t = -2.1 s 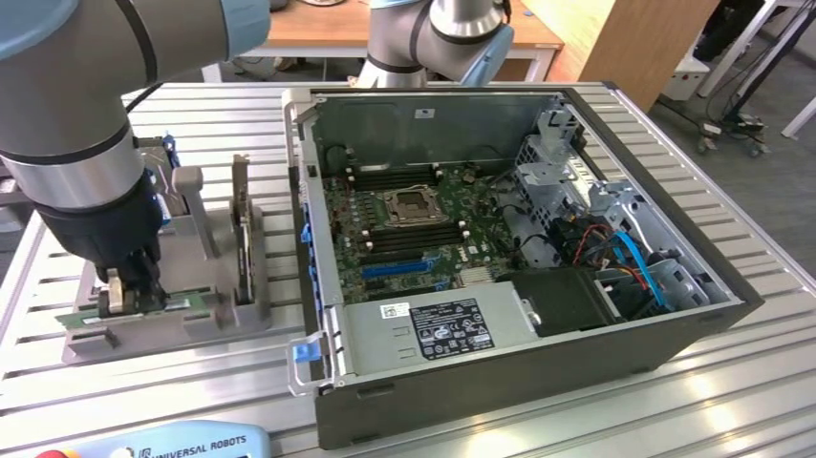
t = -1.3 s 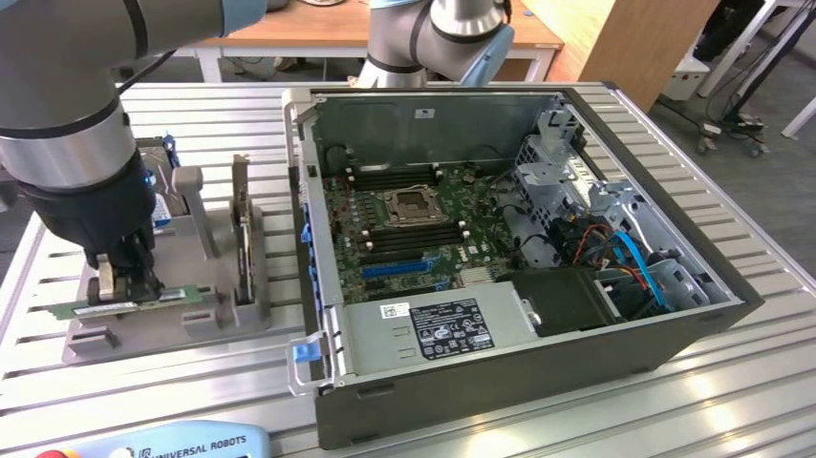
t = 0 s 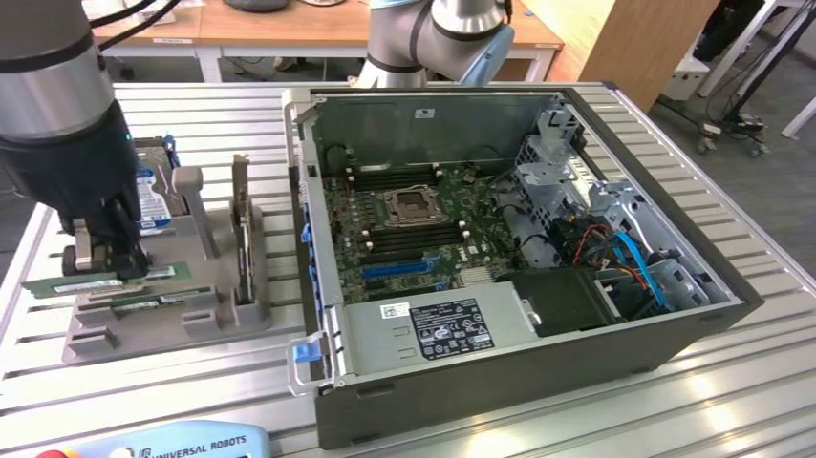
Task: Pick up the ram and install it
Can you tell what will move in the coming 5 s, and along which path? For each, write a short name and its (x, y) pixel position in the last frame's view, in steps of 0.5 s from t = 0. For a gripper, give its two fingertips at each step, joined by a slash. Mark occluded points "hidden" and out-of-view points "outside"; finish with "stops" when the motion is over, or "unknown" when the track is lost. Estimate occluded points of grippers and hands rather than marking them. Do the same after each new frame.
green RAM stick: (108, 280) (101, 271) (94, 263) (88, 254) (82, 246) (76, 239) (70, 231) (64, 221) (57, 211) (51, 201) (45, 191)
gripper: (134, 271)/(134, 272) (128, 260)/(128, 262) (123, 252)/(123, 253) (118, 244)/(118, 245) (114, 235)/(113, 236) (109, 227)/(108, 228) (104, 218)/(103, 219) (98, 208)/(98, 209) (92, 198)/(92, 199) (86, 187)/(86, 188) (81, 178)/(81, 180)

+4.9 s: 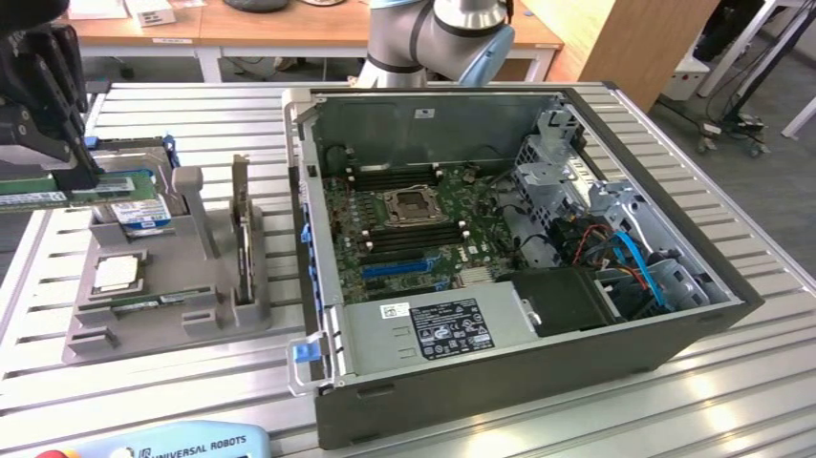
green RAM stick: (46, 193) (40, 185) (35, 179) (33, 177) (37, 175) (46, 173) (76, 172) (107, 171) (138, 169) (164, 167) (188, 166)
gripper: (82, 180)/(82, 181) (78, 172)/(78, 174) (74, 164)/(73, 165) (72, 161)/(72, 162) (73, 161)/(72, 162) (89, 160)/(89, 162) (117, 159)/(116, 160) (148, 157)/(148, 159) (179, 156)/(179, 157) (203, 155)/(203, 156) (226, 154)/(226, 155)

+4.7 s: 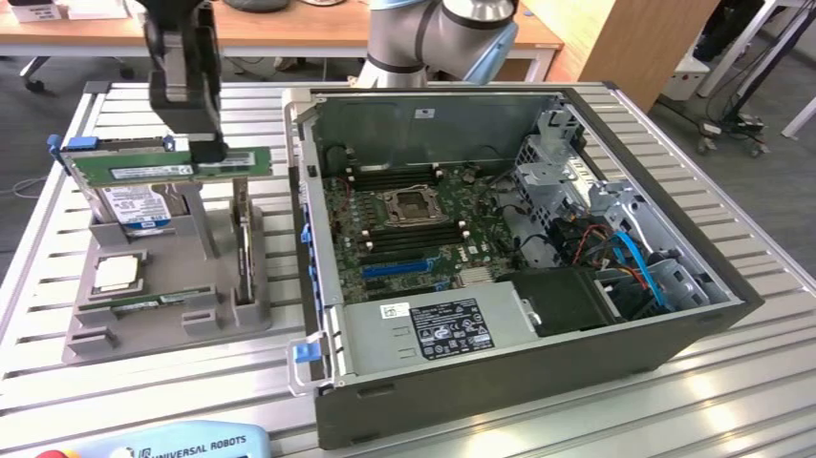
green RAM stick: (175, 167) (197, 165) (218, 164) (233, 163) (241, 163) (242, 163) (242, 163) (243, 163) (249, 163) (261, 162) (272, 162)
gripper: (212, 154)/(212, 156) (235, 153)/(235, 155) (254, 153)/(254, 154) (267, 152)/(267, 153) (273, 152)/(273, 153) (274, 152)/(274, 153) (275, 152)/(275, 153) (275, 152)/(275, 153) (278, 152)/(278, 153) (294, 152)/(294, 153) (305, 151)/(306, 152)

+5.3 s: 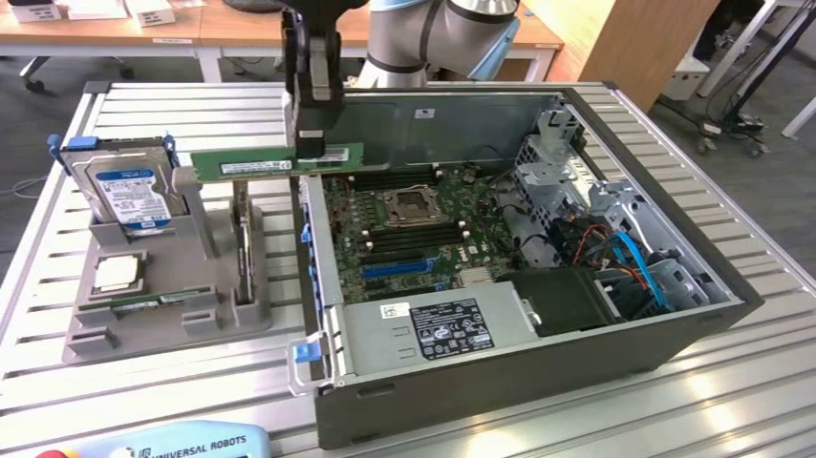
green RAM stick: (278, 162) (295, 161) (313, 160) (331, 159) (354, 159) (377, 158) (395, 157) (412, 156) (425, 156) (437, 155) (450, 154)
gripper: (311, 151)/(311, 152) (328, 150)/(328, 151) (344, 149)/(345, 151) (363, 149)/(364, 150) (386, 148)/(386, 149) (406, 147)/(407, 148) (424, 146)/(424, 147) (442, 145)/(442, 146) (459, 145)/(459, 146) (473, 144)/(474, 145) (477, 144)/(477, 145)

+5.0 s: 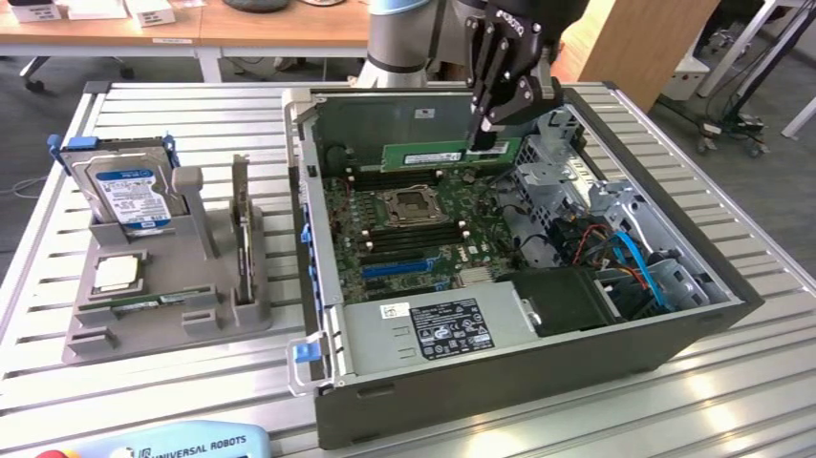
green RAM stick: (450, 154) (448, 150) (444, 144) (440, 137) (435, 131) (431, 123) (436, 122) (440, 121) (443, 121) stops
gripper: (477, 144)/(477, 145) (474, 140)/(474, 141) (469, 132)/(470, 133) (466, 127)/(466, 128) (461, 120)/(462, 121) (457, 114)/(458, 114) (459, 112)/(459, 112) (472, 111)/(472, 112) stops

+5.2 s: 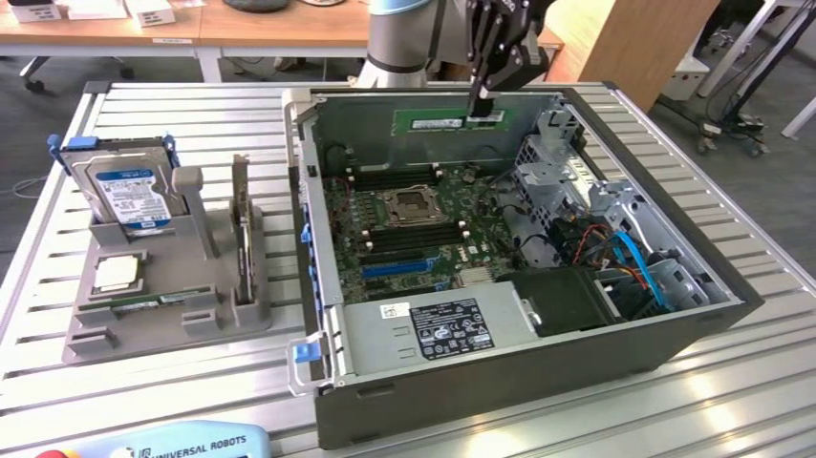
green RAM stick: (450, 121) (446, 140) (444, 149) (442, 153) (442, 154) (442, 154) (442, 155) (442, 156) (441, 162) (440, 166) (440, 169)
gripper: (475, 113)/(476, 114) (472, 125)/(472, 126) (467, 143)/(467, 144) (466, 145)/(467, 145) (466, 145)/(466, 146) (466, 146)/(466, 146) (466, 146)/(466, 146) (465, 148)/(465, 149) (463, 155)/(463, 156) (461, 160)/(462, 161) (460, 164)/(461, 165)

